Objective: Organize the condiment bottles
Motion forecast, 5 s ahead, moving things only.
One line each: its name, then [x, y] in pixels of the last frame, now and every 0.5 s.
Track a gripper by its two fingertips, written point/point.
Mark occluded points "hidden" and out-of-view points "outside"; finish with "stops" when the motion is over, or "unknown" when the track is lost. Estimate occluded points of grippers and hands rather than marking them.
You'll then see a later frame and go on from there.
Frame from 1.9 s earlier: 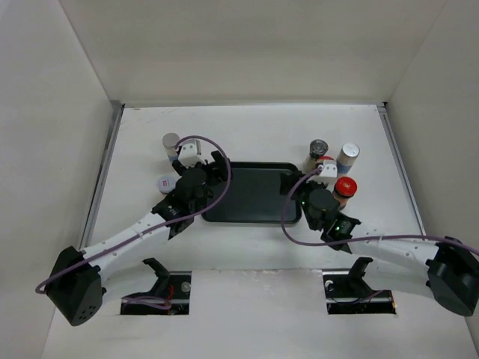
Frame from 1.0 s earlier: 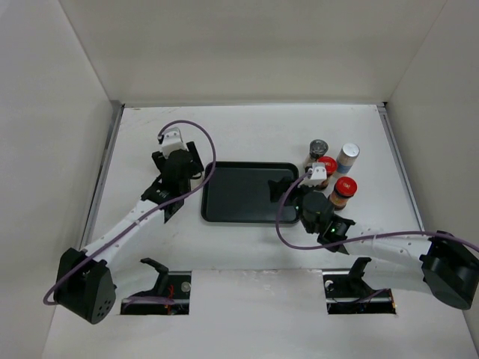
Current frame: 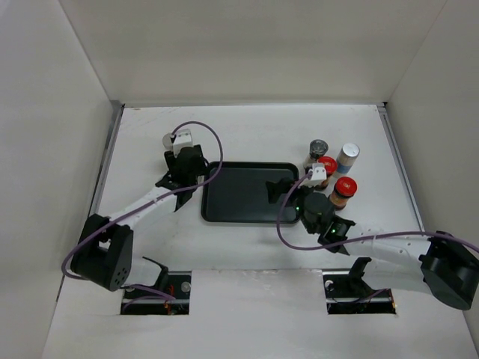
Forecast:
black-capped white bottle: [197, 171] [214, 169] hidden [219, 169] stops
red-lidded sauce jar: [343, 193] [343, 193] [343, 193] [343, 193] [343, 193] [343, 193] [341, 192] [322, 195] [268, 176] [248, 168] [244, 166]
robot's left gripper: [181, 164]/[197, 161] [201, 155]/[218, 153] [209, 163]/[225, 162] [205, 160]/[231, 159] [207, 168]/[218, 167] [205, 175]/[218, 175] [203, 174]/[216, 173] [200, 173]/[213, 172] [195, 174]/[208, 172] stops
robot's right gripper: [267, 181]/[288, 179] [273, 179]/[294, 179] [280, 177]/[292, 177] [294, 171]/[309, 173] [335, 170]/[362, 182] [335, 177]/[361, 188] [332, 179]/[355, 189] [324, 186]/[344, 193] [262, 164]/[282, 164] [236, 160]/[255, 157] [236, 148]/[260, 147]

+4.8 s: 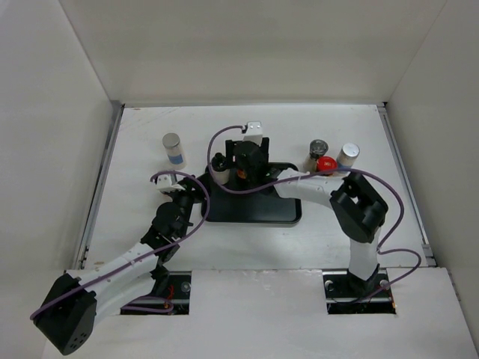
red-lidded sauce jar: [323, 173] [323, 173] [323, 173] [322, 173] [313, 177] [274, 171] [261, 165] stops
robot's right gripper: [231, 153]/[255, 151] [301, 144]/[318, 149] [318, 161]/[342, 170] [316, 163]/[335, 169] [309, 165]/[329, 170] [262, 162]/[281, 161] [251, 157]/[269, 156] [253, 151]/[277, 150] [304, 137]/[327, 142] [309, 139]/[333, 144] [307, 144]/[325, 147]

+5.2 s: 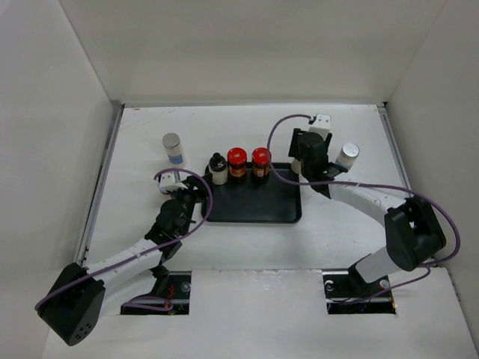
gray-topped spice grinder: [301, 158] [285, 167] stops
small white-lidded jar: [168, 187] [168, 187] hidden hidden hidden hidden hidden hidden hidden [222, 200] [222, 200]
robot's left gripper: [195, 175]/[210, 173] [195, 176]/[209, 173] [176, 169]/[199, 160] [151, 184]/[175, 172] [156, 183]/[176, 173] [158, 187]/[175, 178] [165, 182]/[182, 176] [207, 184]/[225, 184] [213, 193]/[232, 193] [187, 165]/[213, 157] [161, 150]/[185, 140]
robot's right gripper: [297, 142]/[315, 145] [278, 154]/[296, 155] [280, 153]/[306, 156] [280, 178]/[287, 178] [271, 178]/[290, 177] [270, 178]/[290, 177] [270, 179]/[291, 178] [275, 177]/[296, 176] [277, 175]/[299, 175] [277, 175]/[300, 175] [275, 178]/[297, 178]

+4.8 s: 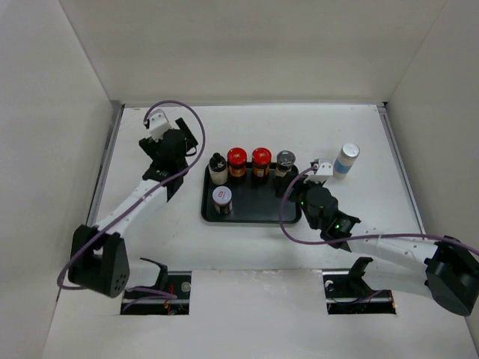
white shaker with blue label: hidden hidden hidden hidden [241, 176] [249, 194] stops
white shaker with blue label: [345, 161] [345, 161] [345, 161] [345, 161] [345, 161] [345, 161] [345, 161] [345, 161] [345, 161] [321, 168] [298, 182]
robot's left gripper: [160, 146]/[185, 133] [159, 145]/[182, 134] [163, 143]/[178, 137] [171, 126]/[190, 121] [232, 155]/[250, 157] [241, 177]/[257, 181] [239, 180]/[261, 185] [236, 172]/[264, 178] [196, 162]/[224, 161] [161, 177]/[184, 164] [159, 187]/[180, 171]
robot's right gripper: [277, 176]/[299, 176] [272, 180]/[295, 179] [272, 179]/[295, 179] [275, 177]/[298, 177] [291, 169]/[313, 172] [307, 168]/[330, 174] [318, 157]/[343, 166] [348, 144]/[372, 157] [342, 144]/[365, 155] [330, 150]/[348, 156] [285, 180]/[303, 179]

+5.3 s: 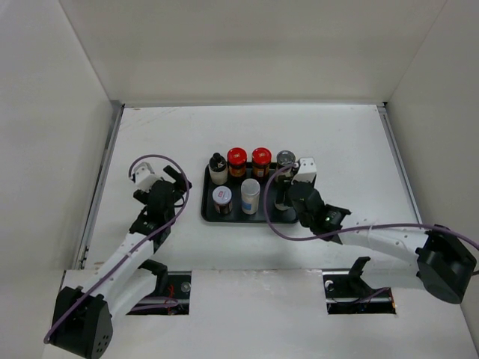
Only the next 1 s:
robot's left gripper: [160, 191]/[182, 174] [159, 187]/[182, 170] [170, 183]/[195, 169]
robot's right gripper: [278, 185]/[296, 183] [277, 176]/[302, 175] [336, 164]/[355, 177]

